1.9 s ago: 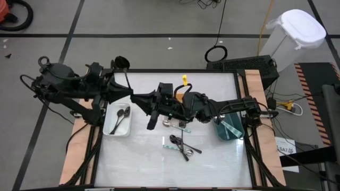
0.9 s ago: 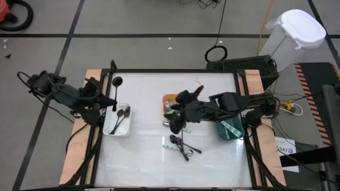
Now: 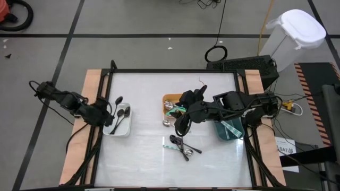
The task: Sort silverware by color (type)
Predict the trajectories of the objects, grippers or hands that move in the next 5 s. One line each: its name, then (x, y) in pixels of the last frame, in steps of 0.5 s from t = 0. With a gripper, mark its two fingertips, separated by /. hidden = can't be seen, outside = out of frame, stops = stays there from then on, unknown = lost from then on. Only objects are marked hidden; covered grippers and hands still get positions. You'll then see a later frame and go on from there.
black spoon: (115, 110) (117, 115) (118, 119) stops
robot's left gripper: (114, 117)/(114, 117) (118, 120)/(118, 120) (119, 127)/(119, 127) (118, 126)/(120, 127) (123, 121)/(125, 123) (124, 120)/(126, 123) (123, 123)/(126, 125) (123, 122)/(126, 125) (123, 122)/(126, 125) (123, 122)/(126, 124) (133, 123)/(135, 126)
robot's right gripper: (170, 112)/(176, 104) (172, 114)/(178, 107) (173, 120)/(179, 113) (172, 122)/(179, 115) (174, 135)/(181, 129) (174, 131)/(181, 126) (175, 135)/(183, 131) (179, 136)/(186, 135) (186, 135)/(186, 135) (187, 139)/(187, 139) (177, 131)/(177, 131)

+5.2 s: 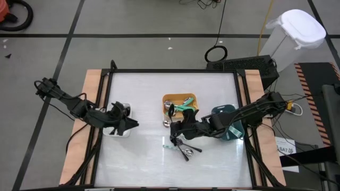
black spoon: (173, 123) (170, 111) (167, 105) (167, 104) (167, 103) (166, 105) (149, 98) (133, 101) (125, 109) (122, 112) (120, 116)
robot's left gripper: (138, 123)/(139, 125) (147, 122)/(149, 131) (156, 120)/(160, 130) (163, 115)/(167, 123) (168, 118)/(170, 123) (169, 119)/(169, 120) (153, 113)/(153, 113) (130, 115)/(130, 115) (118, 125)/(118, 125) (112, 131)/(112, 131) (112, 132)/(112, 132)
robot's right gripper: (171, 126)/(171, 126) (169, 112)/(169, 112) (166, 105)/(166, 105) (166, 103)/(166, 102) (166, 103)/(166, 103) (165, 103)/(166, 103) (168, 106)/(172, 104) (171, 121)/(175, 118) (177, 129)/(180, 126) (180, 130)/(184, 126) (181, 129)/(186, 126)

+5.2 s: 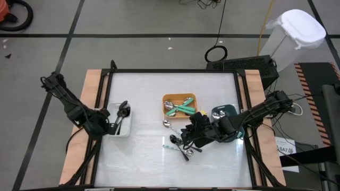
robot's left gripper: (112, 131)/(113, 131) (112, 132)/(115, 133) (109, 133)/(112, 134) (111, 128)/(115, 130) (115, 127)/(121, 130) (116, 127)/(119, 129) (117, 127)/(118, 127) (118, 118)/(119, 118) (116, 117)/(120, 119) (122, 115)/(126, 117) (122, 115)/(126, 117)
robot's right gripper: (181, 129)/(185, 126) (182, 132)/(186, 129) (182, 148)/(186, 145) (179, 148)/(183, 145) (179, 148)/(183, 145) (179, 149)/(183, 146) (179, 149)/(183, 146) (179, 149)/(183, 146) (182, 147)/(186, 144) (184, 147)/(188, 143) (187, 144)/(187, 144)

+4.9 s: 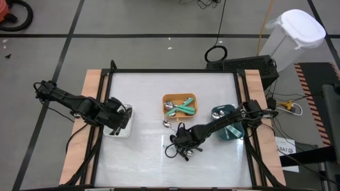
black spoon: (188, 144) (181, 142) (165, 121) (160, 112) (160, 111) (160, 111) (159, 112) (156, 110) (147, 104) (137, 100) (128, 104)
robot's left gripper: (122, 115)/(126, 117) (130, 118)/(133, 121) (145, 125)/(148, 135) (153, 125)/(157, 134) (159, 120)/(164, 128) (161, 123)/(161, 124) (160, 124)/(160, 124) (156, 123)/(156, 123) (150, 117)/(150, 117) (137, 113)/(137, 113) (127, 117)/(127, 117)
robot's right gripper: (186, 145)/(188, 143) (182, 143)/(182, 143) (165, 119)/(165, 119) (161, 110)/(161, 110) (160, 109)/(160, 109) (160, 109)/(160, 109) (159, 111)/(161, 110) (159, 114)/(163, 113) (164, 120)/(169, 118) (171, 127)/(175, 123) (174, 127)/(178, 123)

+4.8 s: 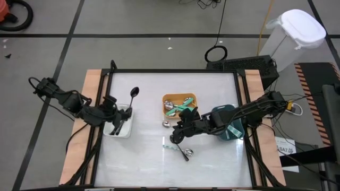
black spoon: (131, 102) (124, 107) (120, 117) (121, 119) (121, 120) stops
robot's left gripper: (130, 116)/(130, 116) (122, 119)/(122, 119) (117, 127)/(117, 127) (114, 128)/(114, 128) (113, 128)/(114, 128) (113, 129)/(115, 130) (116, 132)/(118, 133) (119, 132)/(121, 133) (119, 126)/(121, 127) stops
robot's right gripper: (173, 126)/(177, 123) (176, 129)/(180, 125) (177, 131)/(181, 127) (178, 131)/(182, 127) (178, 131)/(183, 127) (181, 130)/(185, 127) (182, 124)/(186, 119) (179, 132)/(181, 125) (181, 134)/(183, 128) (182, 134)/(183, 133) (180, 135)/(180, 134)

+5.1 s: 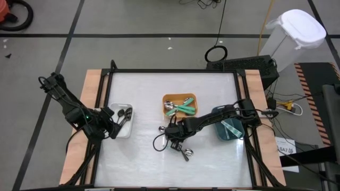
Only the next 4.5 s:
silver spoon with patterned teal handle: (173, 133) (166, 128) (164, 126) (175, 126) (192, 118) (215, 117) (224, 122) (226, 124) stops
robot's right gripper: (178, 135)/(178, 135) (172, 133)/(172, 132) (169, 131)/(170, 130) (180, 129)/(180, 128) (191, 123)/(192, 122) (217, 122)/(218, 122) (226, 129)/(227, 128) (227, 128)/(230, 127) (205, 131)/(209, 130) (187, 142)/(191, 140)

